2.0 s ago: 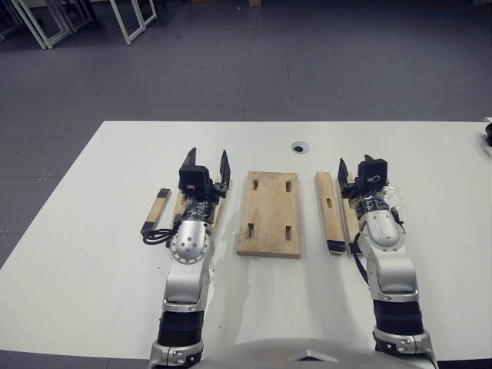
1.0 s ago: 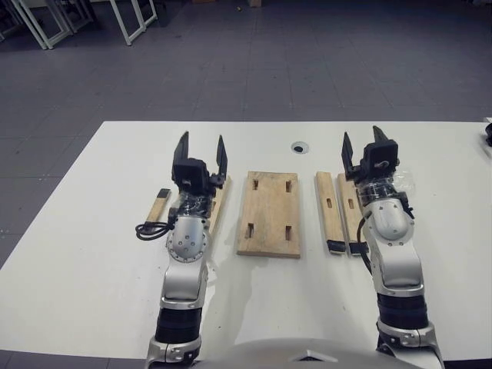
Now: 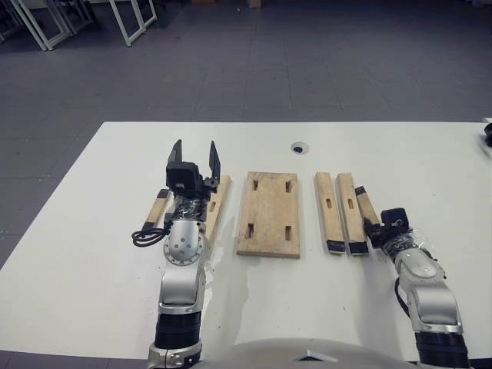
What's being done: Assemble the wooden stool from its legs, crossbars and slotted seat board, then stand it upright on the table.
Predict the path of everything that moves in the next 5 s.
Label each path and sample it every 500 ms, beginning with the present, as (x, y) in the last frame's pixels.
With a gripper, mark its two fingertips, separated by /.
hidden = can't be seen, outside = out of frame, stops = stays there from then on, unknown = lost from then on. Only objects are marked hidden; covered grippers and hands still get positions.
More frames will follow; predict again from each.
black-tipped wooden crossbar: (367, 209) (365, 209) (328, 141) (304, 165) (281, 189) (223, 183) (165, 177) (170, 189) (170, 186) (169, 181) (170, 181)
left gripper: (181, 139)/(213, 141) (182, 144)/(213, 145) (236, 153)/(255, 148) (251, 160)/(267, 159) (267, 166)/(278, 169) (207, 162)/(220, 166) (148, 158)/(161, 164) (155, 170)/(168, 176) (158, 167)/(170, 175) (157, 150)/(169, 155) (153, 141)/(168, 139)
right gripper: (364, 219)/(387, 214) (362, 218)/(376, 216) (327, 154)/(342, 153) (309, 180)/(322, 176) (291, 205)/(303, 199) (298, 209)/(305, 203) (304, 213)/(307, 207) (303, 218)/(306, 212) stops

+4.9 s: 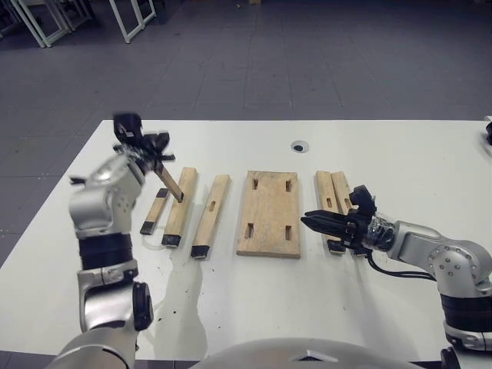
slotted wooden seat board: (270, 214) (270, 214) (270, 214) (270, 214) (270, 214) (270, 214) (270, 214) (270, 214) (270, 214) (269, 214) (258, 229)
slotted wooden leg: (181, 208) (182, 207) (187, 192) (198, 154) (210, 117) (246, 121) (282, 126) (303, 132) (315, 140) (328, 141) (319, 151)
black-tipped wooden crossbar: (169, 181) (172, 181) (172, 167) (170, 131) (168, 95) (199, 98) (229, 102) (252, 107) (273, 114) (290, 119) (284, 138)
left gripper: (154, 135)/(168, 134) (148, 161)/(167, 162) (154, 173)/(174, 175) (174, 164)/(194, 163) (195, 155)/(214, 151) (217, 165)/(235, 166) (239, 176)/(256, 180) (242, 187)/(257, 195) (226, 203)/(238, 214) (235, 213)/(252, 230) (224, 223)/(237, 243)
right gripper: (301, 219)/(304, 214) (301, 222)/(305, 216) (300, 216)/(305, 210) (297, 197)/(305, 193) (294, 178)/(305, 177) (284, 171)/(296, 167) (273, 163)/(286, 158) (274, 160)/(287, 155) (289, 160)/(301, 155) (298, 164)/(310, 157) (295, 175)/(306, 165)

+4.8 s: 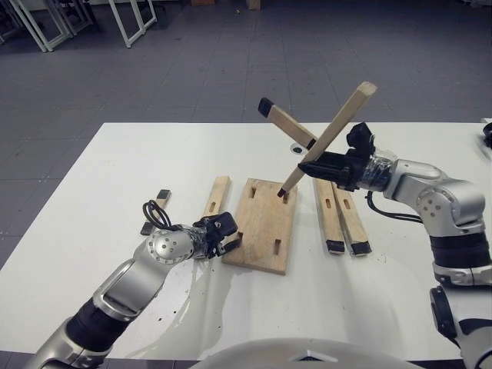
slotted wooden seat board: (261, 225) (253, 235) (253, 235) (253, 234) (254, 233) (255, 232) (257, 231) (257, 231) (254, 233) (258, 234) (267, 239)
slotted wooden leg: (326, 140) (310, 167) (304, 161) (303, 167) (303, 173) (306, 171) (310, 168) (310, 169) (309, 171) (312, 172) (323, 176)
slotted wooden leg: (211, 216) (211, 216) (211, 216) (211, 216) (211, 216) (211, 216) (211, 216) (211, 216) (210, 215) (218, 219) (226, 219)
slotted wooden leg: (351, 214) (351, 214) (351, 214) (351, 214) (351, 214) (351, 214) (351, 214) (351, 214) (351, 214) (351, 214) (357, 205)
black-tipped wooden crossbar: (289, 125) (276, 158) (271, 153) (271, 160) (271, 167) (274, 164) (277, 161) (277, 161) (275, 163) (278, 164) (289, 168)
left gripper: (227, 221)/(241, 241) (219, 228)/(230, 248) (219, 228)/(230, 248) (219, 226)/(230, 246) (220, 224)/(231, 244) (221, 223)/(233, 242) (222, 221)/(234, 240) (222, 221)/(234, 239) (193, 223)/(208, 241) (194, 235)/(208, 251) (202, 231)/(215, 247)
right gripper: (298, 165)/(310, 156) (291, 191)/(299, 178) (286, 184)/(294, 171) (286, 190)/(295, 176) (287, 196)/(295, 181) (313, 101)/(324, 91) (340, 6)/(353, 0) (328, 11)/(342, 4) (349, 148)/(374, 146) (347, 223)/(369, 218) (353, 224)/(373, 220)

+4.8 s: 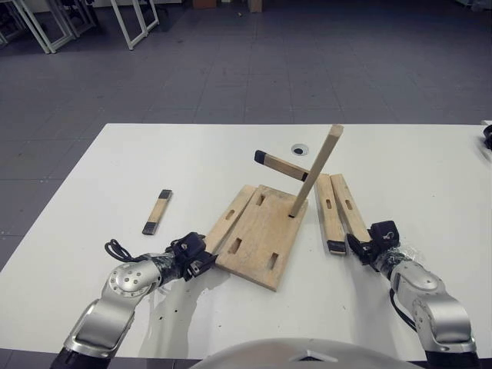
slotted wooden seat board: (262, 237) (274, 243) (274, 243) (274, 243) (297, 244) (306, 244) stops
slotted wooden leg: (316, 173) (334, 180) (334, 180) (334, 180) (334, 169) (333, 165) (333, 162) (333, 162) (333, 162) (332, 162) (329, 163)
slotted wooden leg: (225, 221) (226, 214) (202, 199) (198, 196) stops
slotted wooden leg: (351, 214) (366, 191) (383, 105) (395, 47) (373, 30) (317, 67) (255, 117) (240, 149) (236, 158) (237, 164) (243, 170)
black-tipped wooden crossbar: (282, 166) (299, 171) (299, 171) (299, 171) (297, 171) stops
left gripper: (205, 237)/(218, 255) (198, 223)/(211, 235) (186, 218)/(201, 223) (199, 223)/(218, 240) (248, 242)/(264, 270) (253, 203)/(266, 220) (246, 149)/(257, 150) (260, 149)/(266, 156) (258, 157)/(262, 163) (256, 163)/(259, 169) (258, 170)/(263, 178)
right gripper: (347, 234)/(367, 229) (361, 208)/(382, 207) (373, 135)/(399, 136) (381, 86)/(408, 90) (361, 74)/(390, 77) (328, 117)/(350, 111) (293, 171)/(305, 156) (284, 196)/(295, 178) (286, 205)/(293, 186) (292, 217)/(295, 197) (302, 236)/(304, 214)

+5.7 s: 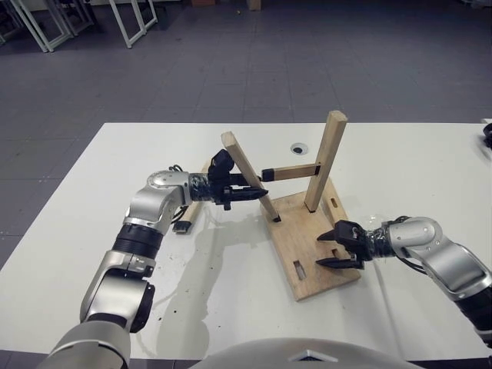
slotted wooden seat board: (310, 245) (310, 245) (311, 245) (313, 244) (320, 238) (321, 235) (319, 232) (317, 228) (314, 230) (293, 232) (294, 234)
slotted wooden leg: (324, 163) (324, 163) (329, 163) (334, 164) (341, 158) (340, 158) (339, 155) (339, 151) (340, 153) (338, 161) (338, 162)
slotted wooden leg: (251, 177) (256, 175) (262, 174) (268, 173) (277, 171) (277, 173) (276, 167) (274, 161) (274, 161) (269, 155) (270, 156)
black-tipped wooden crossbar: (291, 172) (291, 172) (296, 173) (303, 175) (311, 171) (312, 171) (309, 166) (307, 161) (307, 162) (302, 165) (303, 166)
left gripper: (262, 179)/(268, 191) (265, 177)/(272, 189) (270, 176)/(277, 188) (274, 175)/(282, 188) (284, 174)/(291, 187) (286, 176)/(292, 188) (265, 181)/(274, 193) (244, 186)/(256, 198) (194, 106)/(217, 115) (275, 40)/(287, 40) (234, 94)/(250, 96)
right gripper: (316, 262)/(317, 239) (314, 259)/(315, 235) (297, 222)/(297, 201) (277, 178)/(275, 159) (293, 111)/(298, 107) (304, 165)/(308, 161) (321, 171)/(325, 167) (337, 178)/(341, 174) (352, 244)/(354, 241) (325, 244)/(328, 241) (326, 234)/(328, 230)

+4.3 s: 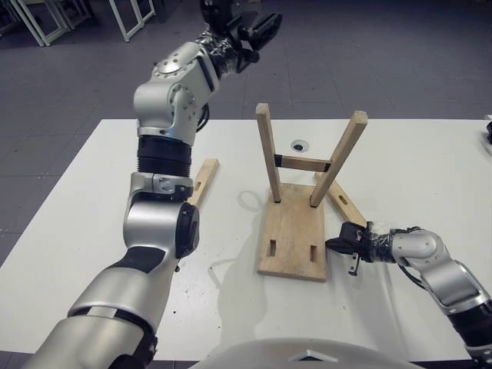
black-tipped wooden crossbar: hidden hidden (156, 211) (156, 211) (155, 199) (185, 149) (262, 131) (301, 154) (339, 176) (359, 184) (361, 178)
left gripper: (268, 15)/(281, 15) (285, 77)/(294, 78) (158, 120)/(182, 121) (151, 176)/(167, 178) (145, 211)/(154, 213) (170, 169)/(182, 174) (227, 153)/(241, 164) (220, 169)/(234, 181) (212, 186)/(227, 198) (207, 195)/(223, 207) (207, 195)/(223, 207)
right gripper: (325, 244)/(327, 241) (326, 244)/(328, 241) (325, 218)/(328, 215) (323, 214)/(326, 211) (317, 205)/(320, 200) (291, 161)/(299, 155) (278, 110)/(290, 107) (311, 134)/(322, 129) (343, 158)/(353, 151) (360, 168)/(369, 159) (362, 163)/(371, 153)

